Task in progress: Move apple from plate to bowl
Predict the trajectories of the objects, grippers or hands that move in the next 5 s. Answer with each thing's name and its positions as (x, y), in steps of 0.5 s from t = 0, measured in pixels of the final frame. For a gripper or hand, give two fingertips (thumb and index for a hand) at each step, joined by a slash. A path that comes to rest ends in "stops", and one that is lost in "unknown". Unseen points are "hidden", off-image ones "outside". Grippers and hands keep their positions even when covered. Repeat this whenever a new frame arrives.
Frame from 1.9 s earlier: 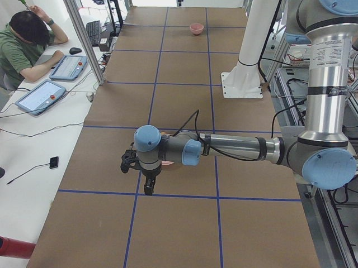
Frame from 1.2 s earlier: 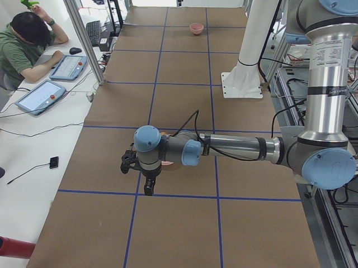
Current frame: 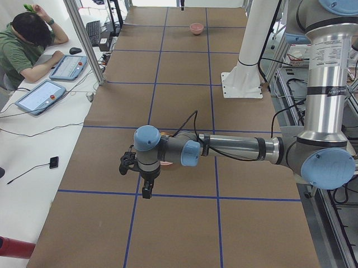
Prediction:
small pink bowl: (196, 28) (196, 28) (196, 28) (196, 28) (196, 28) (196, 28) (196, 28) (195, 28) (190, 26) (184, 23) (180, 24)
left gripper: (146, 198)/(148, 192) (146, 196)/(148, 190) (146, 194)/(148, 188) (146, 190)/(148, 184) (148, 182)/(150, 177) (150, 174)/(151, 169) (153, 165)/(154, 160) (156, 155)/(156, 149) (158, 148)/(159, 143) (161, 143)/(161, 138) (162, 143)/(163, 137)
right gripper: (182, 11)/(182, 8) (188, 15)/(188, 13) (193, 20)/(193, 18) (197, 24)/(197, 22) (197, 26)/(197, 24) (197, 28)/(197, 25) (196, 28)/(196, 26) (194, 27)/(194, 25) (190, 25)/(190, 23) (185, 22)/(185, 20) (182, 22)/(182, 20)
hand on the left: (32, 10)/(32, 6) (32, 9)/(31, 5) (31, 8)/(30, 4) (32, 8)/(30, 3) (33, 9)/(32, 4) (35, 9)/(35, 4) (37, 10)/(37, 5) (38, 10)/(39, 5) (40, 11)/(41, 5) stops

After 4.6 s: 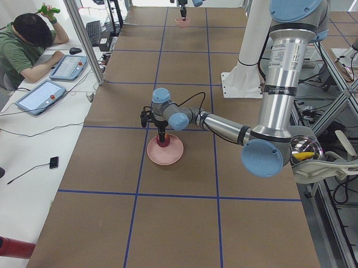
red apple: (163, 140) (163, 140) (163, 140) (164, 137) (166, 130) (165, 123) (161, 114) (157, 105) (155, 102) (155, 100) (154, 90)
small pink bowl: (182, 22) (179, 24) (176, 26) (173, 30) (169, 37) (167, 41) hidden hidden hidden (162, 80) (162, 80)
left gripper: (162, 142)/(162, 137) (163, 143)/(163, 137) (164, 145)/(163, 137) (165, 141)/(164, 134) (166, 134)/(166, 127) (166, 126)/(165, 119) (161, 118)/(161, 111) (157, 109)/(157, 102) (156, 106)/(155, 99) (155, 103)/(155, 96) (155, 93)/(154, 87)
right gripper: (184, 21)/(184, 19) (182, 22)/(182, 21) (179, 24)/(179, 22) (176, 28)/(176, 27) (172, 35)/(172, 33) (168, 43)/(168, 41) (165, 53)/(165, 51) (162, 63)/(162, 61) (161, 71)/(161, 69) (161, 73)/(161, 70) (158, 63)/(158, 60)
hand on the left: (42, 12)/(44, 6) (42, 11)/(43, 6) (42, 11)/(42, 6) (42, 12)/(42, 6) (43, 12)/(42, 7) (43, 13)/(42, 7) (42, 13)/(41, 8) (41, 13)/(40, 8) (41, 13)/(39, 8) (40, 13)/(38, 7) (37, 11)/(35, 6)

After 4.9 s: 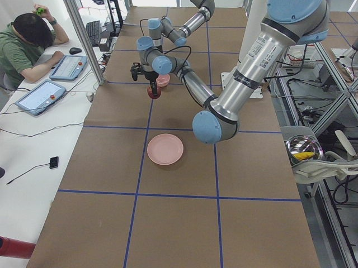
red apple: (154, 92) (154, 83) (155, 74) (157, 75) (159, 76) stops
left gripper: (155, 95)/(154, 89) (156, 86)/(154, 80) (156, 77)/(155, 72) (159, 78)/(157, 72) (161, 79)/(159, 73) (160, 82)/(159, 77) (148, 101)/(149, 96) (137, 121)/(138, 115) (126, 142)/(128, 136) (116, 183)/(119, 176) (126, 198)/(128, 191)
right gripper: (158, 65)/(158, 63) (158, 54)/(158, 51) (158, 43)/(158, 40) (159, 39)/(159, 36) (161, 36)/(161, 33) (161, 35)/(161, 32) (162, 29)/(162, 26) (163, 24)/(163, 21) (165, 18)/(165, 15) (172, 10)/(172, 8) (177, 8)/(177, 6)

